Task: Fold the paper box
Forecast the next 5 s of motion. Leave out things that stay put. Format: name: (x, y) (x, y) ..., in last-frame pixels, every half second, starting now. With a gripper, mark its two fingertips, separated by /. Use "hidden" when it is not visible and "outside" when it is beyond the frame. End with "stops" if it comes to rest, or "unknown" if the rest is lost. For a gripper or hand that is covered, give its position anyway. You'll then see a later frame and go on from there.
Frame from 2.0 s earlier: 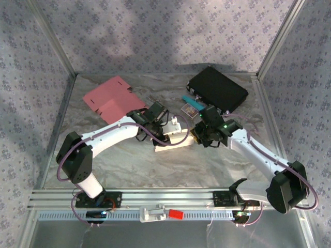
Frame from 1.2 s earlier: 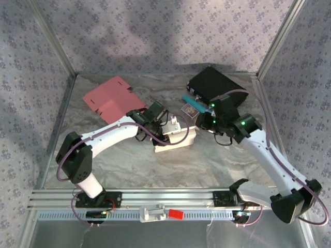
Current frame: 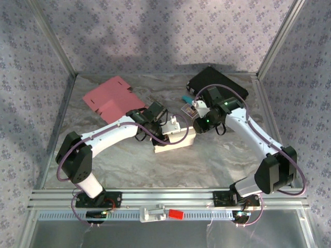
robot's left gripper: (167, 137)/(168, 142) (167, 138)/(168, 142) (167, 138)/(168, 142) (167, 138)/(168, 142) (166, 138)/(168, 142) (166, 138)/(168, 142) (163, 136)/(166, 141) (158, 136)/(162, 143) (148, 130)/(153, 134) (148, 135)/(154, 139) (146, 133)/(153, 137)
robot's right gripper: (197, 129)/(201, 126) (196, 128)/(199, 127) (196, 128)/(197, 128) (196, 128)/(196, 128) (196, 129)/(196, 129) (195, 129)/(196, 129) stops

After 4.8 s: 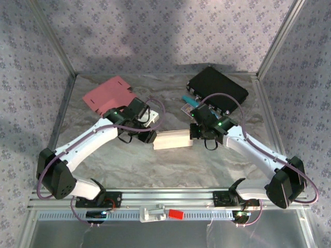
robot's right gripper: (195, 132)/(196, 132) (196, 132)/(196, 132) (195, 132)/(196, 132) (196, 132)/(196, 132) (195, 132)/(196, 132) (195, 131)/(195, 131) (195, 131)/(196, 131) (195, 131)/(195, 131) (195, 131)/(195, 131) (193, 132)/(198, 133) (196, 121)/(201, 131)

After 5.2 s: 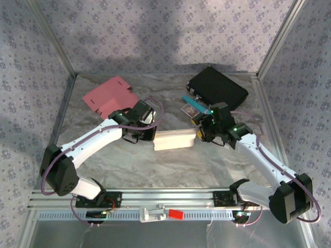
white paper box: (174, 139) (174, 139) (174, 140) (174, 140) (174, 140) (174, 141) (174, 141) (179, 142) (187, 146) (191, 148) (192, 148)
robot's left gripper: (152, 137)/(152, 137) (152, 137)/(152, 137) (149, 138)/(153, 138) (144, 133)/(151, 130) (147, 138)/(154, 135) (149, 140)/(154, 137) (152, 140)/(155, 138) (155, 139)/(158, 138) (168, 145)/(171, 144) (170, 155)/(174, 155) (169, 144)/(176, 142)
robot's right gripper: (193, 122)/(197, 132) (193, 129)/(196, 138) (193, 131)/(195, 137) (194, 132)/(195, 137) (193, 132)/(195, 137) (194, 133)/(195, 138) (194, 134)/(196, 138) (191, 132)/(196, 143) (200, 138)/(203, 151) (207, 149)/(210, 163) (206, 143)/(213, 155)

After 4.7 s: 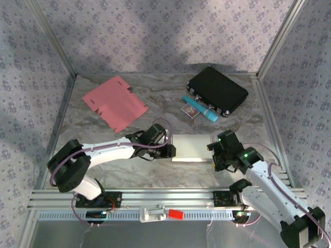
white paper box: (192, 148) (192, 148) (201, 145) (212, 141) (221, 138) stops
pink cardboard box blank: (115, 103) (115, 103) (115, 103) (115, 103) (117, 105) (130, 112) (143, 119) (145, 120) (140, 130) (133, 137) (137, 136)
robot's left gripper: (168, 154)/(174, 154) (170, 148)/(176, 146) (182, 147)/(186, 146) (199, 136)/(204, 135) (152, 115)/(158, 112) (119, 116)/(123, 112) (151, 132)/(154, 128) (125, 95)/(129, 90) (121, 129)/(126, 126) (131, 155)/(135, 150) (117, 125)/(121, 120)
robot's right gripper: (209, 150)/(213, 163) (206, 137)/(214, 148) (210, 134)/(218, 144) (213, 132)/(221, 142) (193, 125)/(202, 132) (172, 118)/(182, 123) (175, 123)/(184, 127) (165, 132)/(174, 136) (160, 131)/(168, 134) (144, 116)/(152, 119) (151, 114)/(159, 118)

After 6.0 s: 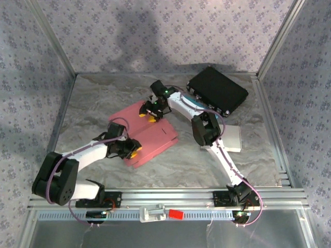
pink cardboard box blank: (143, 134) (144, 134) (144, 134) (144, 134) (143, 134) (143, 134) (144, 131) (146, 125) (148, 119) (149, 116) (152, 110)
robot's left gripper: (137, 153)/(140, 148) (128, 132)/(132, 127) (124, 136)/(129, 132) (124, 139)/(130, 136) (124, 140)/(130, 137) (124, 140)/(130, 137) (124, 140)/(130, 137) (132, 131)/(142, 134) (133, 136)/(145, 149) (136, 132)/(142, 138) (142, 127)/(142, 127)
robot's right gripper: (141, 116)/(149, 120) (162, 109)/(170, 113) (178, 128)/(185, 134) (175, 130)/(181, 137) (172, 130)/(177, 136) (172, 131)/(175, 135) (173, 133)/(174, 133) (173, 119)/(173, 120) (177, 114)/(177, 114) (179, 115)/(179, 115) (186, 91)/(190, 100)

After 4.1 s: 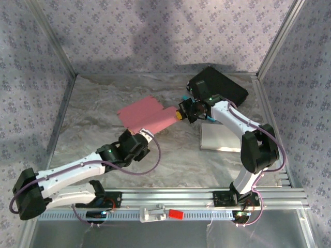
pink cardboard box blank: (148, 118) (149, 116) (153, 109) (153, 113) (153, 113) (153, 111) (157, 112) (166, 131) (164, 133) (162, 136) (160, 138)
robot's left gripper: (131, 134)/(144, 146) (140, 133)/(142, 136) (142, 124)/(142, 125) (148, 125)/(148, 125) (148, 123)/(148, 123) (148, 123)/(148, 123) (139, 103)/(147, 107) (111, 93)/(116, 90) (121, 109)/(126, 104) (134, 114)/(139, 109) (135, 116)/(140, 111)
robot's right gripper: (177, 115)/(178, 115) (179, 114)/(179, 114) (188, 89)/(193, 98) (159, 98)/(166, 106) (160, 106)/(163, 109) (161, 107)/(162, 107) (164, 105)/(164, 105) (170, 101)/(170, 101) (158, 107)/(158, 107) (157, 111)/(157, 111) (156, 110)/(156, 110)

